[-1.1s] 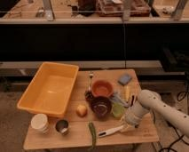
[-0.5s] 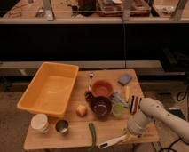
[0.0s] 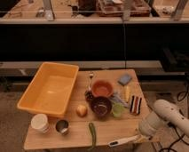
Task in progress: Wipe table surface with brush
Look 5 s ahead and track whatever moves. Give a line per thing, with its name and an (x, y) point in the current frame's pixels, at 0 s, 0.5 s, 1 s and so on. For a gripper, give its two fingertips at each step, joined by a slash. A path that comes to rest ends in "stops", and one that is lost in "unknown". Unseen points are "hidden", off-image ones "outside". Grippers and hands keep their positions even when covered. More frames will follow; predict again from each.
white-handled brush: (126, 140) (136, 136) (134, 128) (128, 123) (119, 126) (115, 133) (115, 141) (126, 139) (134, 134) (128, 128) (122, 123)
robot's right gripper: (133, 139)/(132, 138) (140, 135)/(140, 134) (139, 127)/(138, 125) (134, 122)/(134, 121) (122, 124)/(121, 123) (117, 132)/(116, 131) (121, 138)/(121, 137) (132, 138)/(131, 136) (140, 133)/(139, 132) (138, 125)/(138, 123) (129, 121)/(128, 120)

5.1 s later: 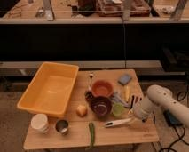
white-handled brush: (121, 122) (115, 127) (114, 132) (117, 137) (125, 135) (134, 134) (134, 128) (128, 125) (119, 125) (112, 130) (110, 136)
robot's right gripper: (127, 121)/(126, 120) (121, 125)/(120, 124) (119, 130)/(118, 129) (123, 134)/(122, 133) (133, 136)/(132, 135) (139, 133)/(138, 132) (142, 127)/(142, 125) (132, 122)/(132, 121) (125, 122)/(124, 121) (117, 128)/(116, 126) (117, 133)/(116, 132)

